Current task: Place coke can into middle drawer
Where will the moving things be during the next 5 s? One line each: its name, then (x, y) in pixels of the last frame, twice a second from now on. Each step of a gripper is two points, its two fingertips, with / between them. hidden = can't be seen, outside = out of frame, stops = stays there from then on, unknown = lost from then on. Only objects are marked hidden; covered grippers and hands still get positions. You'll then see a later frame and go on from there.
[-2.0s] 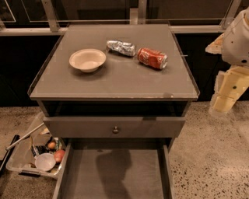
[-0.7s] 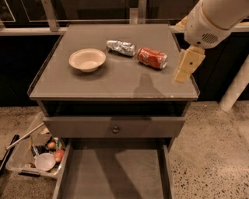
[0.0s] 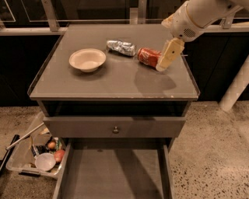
robot gripper: (159, 69)/(162, 23) (153, 67)/(158, 28) (148, 66)/(154, 33) (147, 68)/(153, 36) (146, 70)/(153, 39) (145, 72)/(153, 41) (146, 73)/(154, 42) (144, 68)/(149, 49) (144, 65)/(147, 52) (145, 64)/(147, 52) (142, 63)/(144, 51)

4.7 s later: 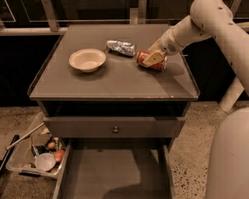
red coke can: (152, 61) (148, 58) (144, 56) (155, 57) (166, 69) (166, 85) (164, 99) (159, 111) (152, 127) (148, 144) (148, 150)
robot gripper: (145, 64)/(147, 52) (141, 62)/(142, 50) (137, 61)/(137, 47) (146, 61)/(148, 46) (154, 73)/(158, 56) (154, 88)/(160, 70) (152, 102)/(159, 84) (147, 115)/(155, 96) (142, 130)/(150, 112) (139, 146)/(147, 129) (139, 152)/(146, 136)

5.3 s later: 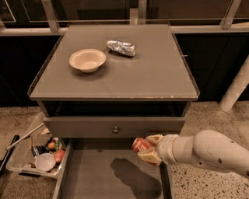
red coke can: (147, 152) (142, 151) (138, 154) (135, 157) (136, 159) (136, 160) (135, 160) (134, 160) stops
robot gripper: (138, 154)/(146, 138) (133, 153)/(141, 139) (129, 156)/(136, 142) (127, 160)/(134, 147) (128, 163)/(135, 149) (129, 165)/(135, 151) (128, 165)/(134, 152) (127, 165)/(133, 152) stops

